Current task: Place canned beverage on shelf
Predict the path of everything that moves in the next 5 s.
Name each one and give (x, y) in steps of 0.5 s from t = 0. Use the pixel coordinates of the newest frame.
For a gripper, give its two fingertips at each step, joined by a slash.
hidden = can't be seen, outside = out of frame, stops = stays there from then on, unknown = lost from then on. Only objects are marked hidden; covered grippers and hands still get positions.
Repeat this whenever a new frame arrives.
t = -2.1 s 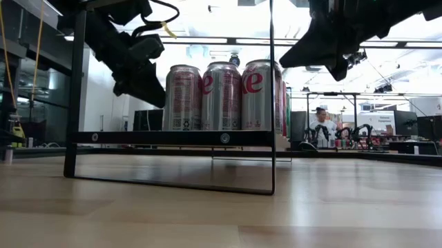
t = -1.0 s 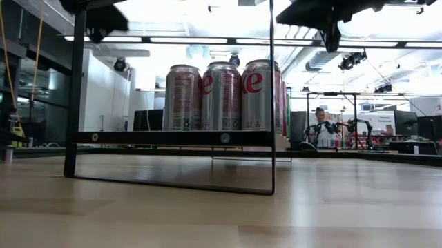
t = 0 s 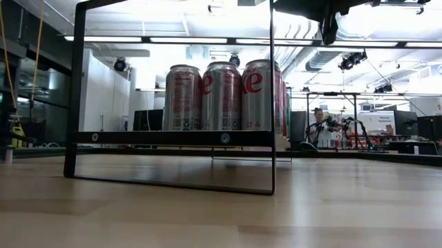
pink and silver can: hidden hidden hidden hidden hidden hidden (142, 0) hidden (149, 0) (154, 15) (158, 44)
robot's left gripper: outside outside outside outside outside outside outside outside outside (160, 6)/outside (168, 37)/(158, 26)
robot's right gripper: (274, 8)/(274, 8) (275, 12)/(275, 12) (276, 18)/(276, 18) (277, 21)/(277, 21) (278, 28)/(278, 28) (278, 28)/(278, 28) (278, 28)/(278, 28) (280, 33)/(280, 33) (282, 39)/(282, 39) (283, 43)/(283, 43) (284, 45)/(284, 45)

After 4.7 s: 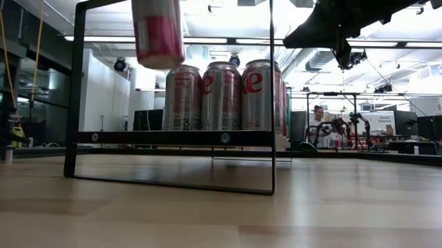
pink and silver can: (157, 25) (159, 56) (162, 81) (167, 79) (171, 77) (173, 80) (171, 89) stops
robot's left gripper: (167, 12)/(156, 1) (165, 52)/(159, 42) (166, 75)/(164, 67) (171, 79)/(166, 71) (182, 65)/(177, 55) (182, 71)/(175, 62) (180, 78)/(174, 69) (181, 79)/(176, 70) (194, 55)/(184, 30) (181, 27)/outside (148, 16)/outside

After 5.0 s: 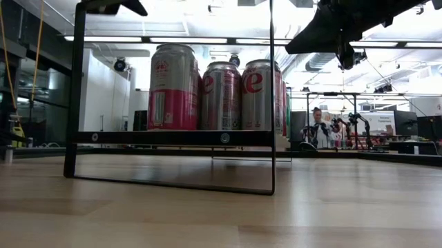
pink and silver can: (173, 90) (173, 90) (174, 90) (179, 91) (185, 92) stops
robot's left gripper: (148, 16)/outside (155, 22)/(156, 22) (157, 64)/(157, 64) (169, 78)/(169, 78) (162, 29)/(162, 29) (139, 70)/(139, 70) (158, 90)/(158, 90) (155, 88)/(155, 88) (176, 104)/(176, 104) (180, 104)/(180, 104) (183, 97)/(183, 97)

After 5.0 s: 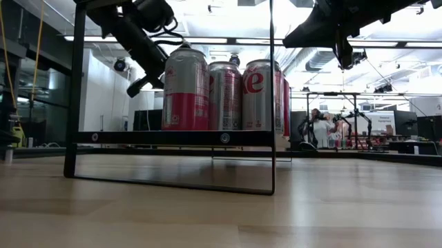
robot's left gripper: (183, 97)/(183, 97) outside outside outside outside outside outside outside outside outside outside
robot's right gripper: (283, 45)/(283, 45) (278, 30)/(278, 30) (271, 9)/(271, 9) (273, 10)/(273, 10) (274, 14)/(274, 14) (276, 33)/(276, 33) (279, 43)/(279, 43) (280, 45)/(280, 45) (280, 45)/(280, 45) (280, 46)/(280, 46) (273, 22)/(273, 22)

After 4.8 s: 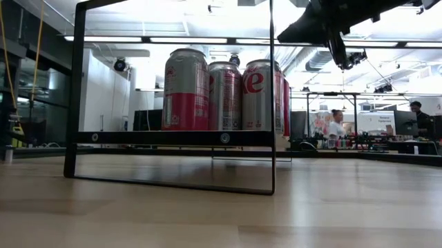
pink and silver can: hidden hidden hidden (197, 0) (214, 0) (216, 0) (232, 0) (301, 0) (369, 0) (287, 28) (270, 56)
robot's right gripper: (278, 41)/(278, 41) outside outside outside outside outside outside outside outside (273, 3)/(277, 39) (270, 32)/(273, 57)

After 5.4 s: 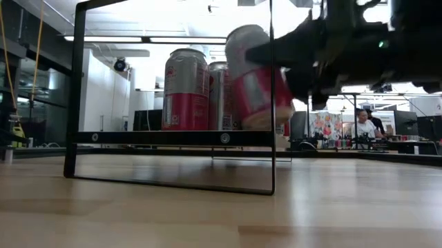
pink and silver can: (258, 79) (236, 82) (240, 82) (240, 82) (240, 82) (240, 82) (235, 85) (229, 88) stops
robot's left gripper: outside outside outside outside outside (132, 8)/(132, 8) (129, 20)/(129, 20) (129, 20)/(129, 20) outside (141, 6)/(141, 6) (117, 10)/(117, 10)
robot's right gripper: (251, 54)/(257, 76) (224, 67)/(235, 87) (226, 73)/(239, 96) (254, 55)/(265, 77) (308, 15)/(312, 49) (274, 46)/(275, 48) (232, 58)/(232, 58) (221, 60)/(221, 60) outside outside outside

